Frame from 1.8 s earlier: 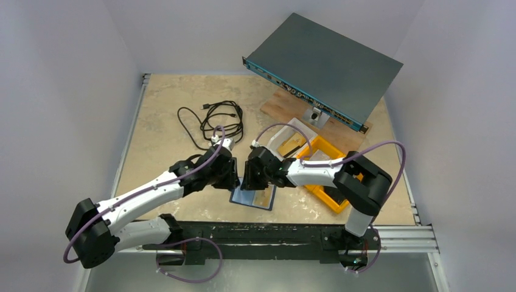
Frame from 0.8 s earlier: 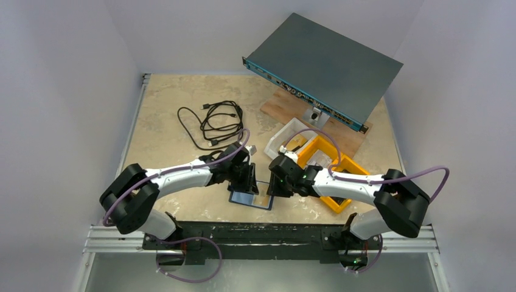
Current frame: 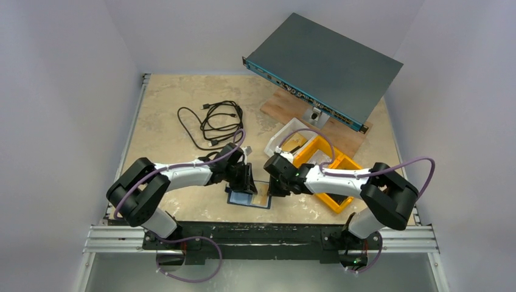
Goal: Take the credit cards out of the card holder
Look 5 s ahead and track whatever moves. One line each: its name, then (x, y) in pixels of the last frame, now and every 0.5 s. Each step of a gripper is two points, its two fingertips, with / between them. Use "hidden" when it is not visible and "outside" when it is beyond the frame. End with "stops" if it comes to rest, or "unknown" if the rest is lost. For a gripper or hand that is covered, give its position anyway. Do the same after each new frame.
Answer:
gold credit card: (260, 194) (258, 194) (257, 193) (256, 192) (253, 192) (251, 193) (251, 193) (252, 193) (252, 193) (245, 193) (239, 192)
robot's left gripper: (253, 192)/(256, 192) (254, 193)/(256, 192) (254, 191)/(256, 190) (254, 191)/(254, 191) (248, 192)/(248, 192) (244, 192)/(244, 192) (241, 194)/(243, 193) (244, 194)/(245, 194) (246, 193)/(246, 193) (238, 193)/(238, 193) (232, 192)/(232, 192)

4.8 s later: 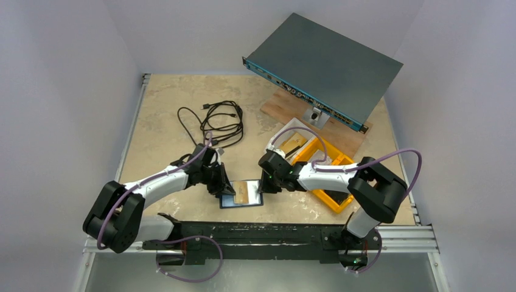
gold credit card: (241, 192) (237, 192) (233, 192) (228, 189) (224, 184) (226, 178) (232, 174) (240, 164) (248, 158) (252, 159) (252, 160)
robot's left gripper: (234, 193)/(234, 193) (231, 192)/(231, 192) (226, 193)/(226, 193) (221, 189)/(221, 189) (219, 182)/(219, 182) (222, 177)/(222, 177) (226, 174)/(226, 174) (233, 166)/(233, 166) (241, 159)/(241, 159) stops
robot's right gripper: (260, 191)/(260, 191) (259, 191)/(259, 191) (259, 191)/(259, 191) (259, 191)/(259, 191) (263, 191)/(263, 191) (264, 188)/(265, 188) (249, 175)/(267, 176) (247, 166)/(262, 167) (254, 159)/(261, 161) (253, 160)/(257, 161) (254, 161)/(254, 161)

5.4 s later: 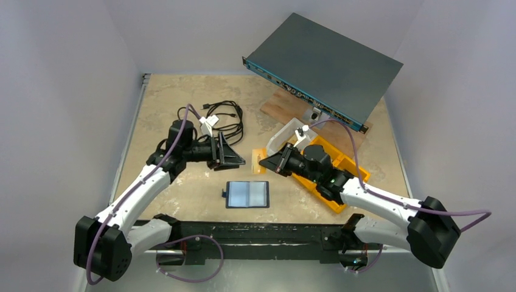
gold credit card: (259, 161) (286, 149) (285, 148) (285, 148) hidden hidden (289, 144) stops
robot's left gripper: (239, 165)/(244, 161) (234, 172)/(241, 168) (232, 172)/(239, 169) (232, 172)/(239, 169) (234, 179)/(243, 177) (243, 190)/(254, 192) (251, 193)/(254, 194) (254, 195)/(254, 195) (254, 195)/(254, 195) (252, 193)/(252, 193) (233, 191)/(233, 191)
robot's right gripper: (261, 162)/(261, 162) (285, 149)/(285, 149) (290, 142)/(290, 142) (286, 139)/(290, 142) (277, 139)/(284, 144) (273, 157)/(281, 160) (270, 185)/(275, 186) (263, 192)/(267, 193) (260, 193)/(261, 193) (260, 189)/(266, 190) (261, 191)/(271, 193)

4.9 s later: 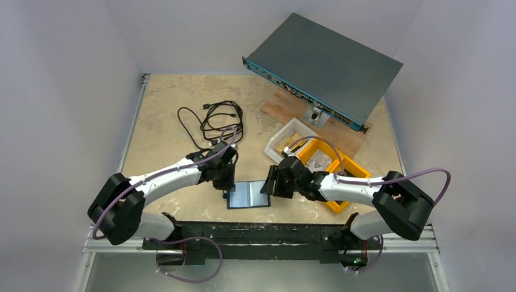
dark blue card holder: (248, 194) (248, 194) (246, 194) (244, 194) (240, 194) (238, 193) (237, 194) (235, 194) (234, 196) (236, 196) (240, 195)
robot's left gripper: (234, 190)/(235, 190) (231, 193)/(231, 193) (231, 193)/(231, 193) (232, 193)/(232, 193) (233, 192)/(233, 192) (233, 190)/(233, 190) (226, 190)/(226, 190) (218, 189)/(218, 189) (218, 197)/(218, 197) (226, 197)/(226, 197) (233, 190)/(233, 190)
robot's right gripper: (261, 191)/(272, 193) (257, 189)/(267, 192) (255, 187)/(265, 190) (249, 187)/(257, 190) (239, 183)/(247, 186) (237, 183)/(244, 187) (241, 186)/(244, 188) (233, 185)/(238, 186) (231, 192)/(235, 192) (233, 191)/(237, 191) (238, 189)/(242, 190)

